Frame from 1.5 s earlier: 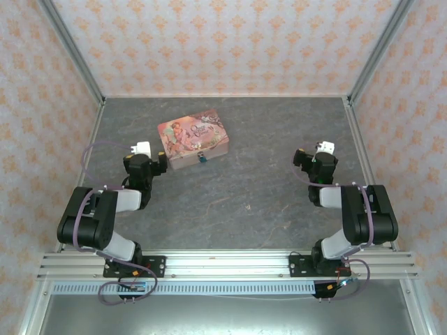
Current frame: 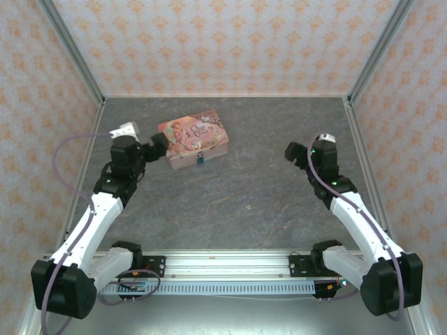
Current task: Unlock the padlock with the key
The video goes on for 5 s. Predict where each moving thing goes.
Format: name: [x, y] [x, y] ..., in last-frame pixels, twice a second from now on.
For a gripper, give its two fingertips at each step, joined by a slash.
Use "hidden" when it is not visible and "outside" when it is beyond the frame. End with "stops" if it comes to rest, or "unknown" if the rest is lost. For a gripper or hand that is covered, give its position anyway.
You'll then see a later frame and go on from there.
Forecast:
robot's left gripper: [137, 144]/[161, 135] [183, 170]/[203, 162] [182, 169]/[203, 161] [180, 170]/[201, 162] [179, 170]/[201, 162] [176, 170]/[197, 162] [188, 173]/[204, 158] [206, 167]/[214, 150] [218, 164]/[224, 152] [226, 164]/[230, 158] [228, 163]/[229, 162]
robot's right gripper: [293, 146]/[313, 155] [254, 194]/[268, 196] [243, 204]/[252, 203] [245, 206]/[252, 205] [246, 207]/[250, 206] [249, 205]/[249, 205] [248, 186]/[249, 186] [240, 169]/[240, 168] [236, 169]/[236, 168] stops

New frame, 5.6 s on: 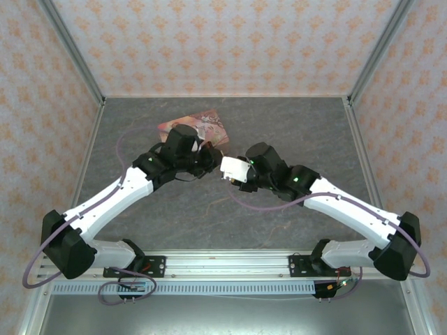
small metal key: hidden hidden [236, 151] [236, 152] [236, 153] [235, 154] [234, 154] [233, 155] [233, 155] [240, 158] [247, 160]
robot's left gripper: [225, 160]/[225, 160] [225, 147]/[225, 147] [234, 146]/[234, 146] [234, 149]/[234, 149] [233, 149]/[234, 150] [233, 151]/[233, 151] [233, 151]/[233, 151] [232, 150]/[232, 150] [232, 149]/[232, 149] [211, 133]/[226, 140] [198, 125]/[219, 125]
robot's right gripper: [233, 175]/[236, 164] [244, 161]/[250, 151] [244, 154]/[246, 147] [235, 159]/[236, 153] [235, 159]/[236, 155] [236, 158]/[237, 155] [235, 157]/[235, 154] [235, 157]/[235, 155] [234, 157]/[234, 157] [240, 160]/[240, 160] [251, 164]/[251, 164]

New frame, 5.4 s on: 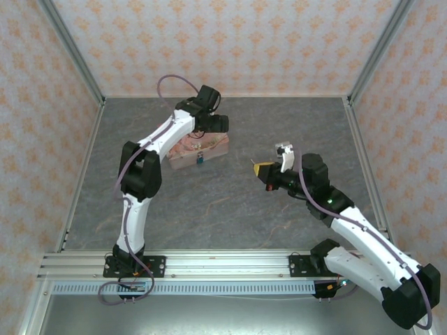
pink storybook-print box: [193, 139] [201, 143] [219, 154] [229, 163] stops
small blue padlock: [200, 159] [205, 164] [213, 176] [217, 185] stops
small metal key: [253, 163] [261, 165] [268, 167] [266, 170] [258, 169] [248, 165] [241, 164] stops
robot's left gripper: [203, 127]/[223, 127] [207, 130]/[225, 130] [234, 151]/[250, 155] [239, 154]/[255, 159] [212, 155]/[231, 163] [202, 179]/[221, 187] [204, 187]/[219, 192] [206, 187]/[219, 192] [212, 185]/[222, 190] [214, 185]/[222, 189] [217, 186]/[224, 189]
robot's right gripper: [256, 166]/[256, 166] [262, 168]/[262, 168] [271, 172]/[271, 172] [269, 175]/[269, 175] [262, 176]/[262, 176] [247, 168]/[247, 169] [243, 167]/[243, 167] stops

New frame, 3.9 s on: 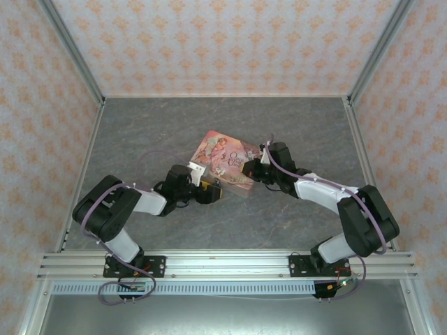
small metal key: [241, 166] [241, 166] [240, 166] [241, 165] [243, 164] [240, 179] [233, 192] [230, 190] [229, 187] stops
robot's left gripper: [211, 186]/[222, 191] [213, 185]/[222, 189] [217, 186]/[224, 189] [217, 185]/[223, 187] [219, 184]/[223, 185] [219, 182]/[223, 182] stops
robot's right gripper: [242, 169]/[243, 169] [242, 169]/[243, 169] [242, 169]/[242, 169] [241, 168]/[242, 168] [243, 168]/[243, 168] [245, 176]/[245, 176] [234, 197]/[234, 197] [233, 191]/[233, 191] [232, 189]/[232, 189] stops

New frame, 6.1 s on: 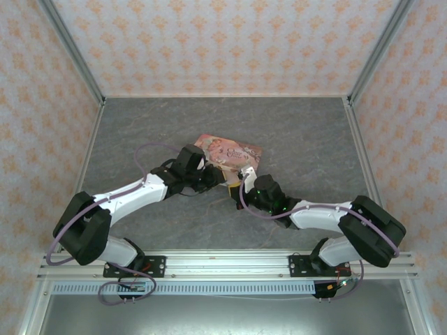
robot's left gripper: [222, 181]/[224, 179] [222, 181]/[225, 179] [222, 181]/[225, 180] [223, 181]/[226, 179] [224, 179]/[227, 177] [226, 179]/[229, 178] [226, 185]/[230, 182] [219, 182]/[230, 174] [213, 185]/[222, 177] [216, 184]/[222, 178] [218, 186]/[223, 181]

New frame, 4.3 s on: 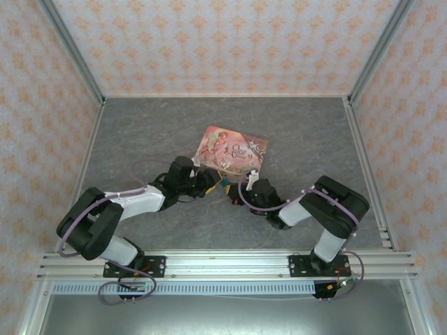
robot's left gripper: [215, 185]/[222, 178] [217, 185]/[222, 180] [219, 185]/[224, 181] [221, 183]/[225, 178] [223, 181]/[225, 178] stops
robot's right gripper: [228, 187]/[228, 187] [226, 186]/[227, 186] [226, 185]/[226, 185] [226, 185]/[226, 185] [226, 184]/[226, 184] [226, 185]/[230, 186] [236, 184]/[244, 182] [240, 183]/[249, 177] [235, 197]/[242, 188] [229, 197]/[236, 187] [227, 192]/[234, 184]

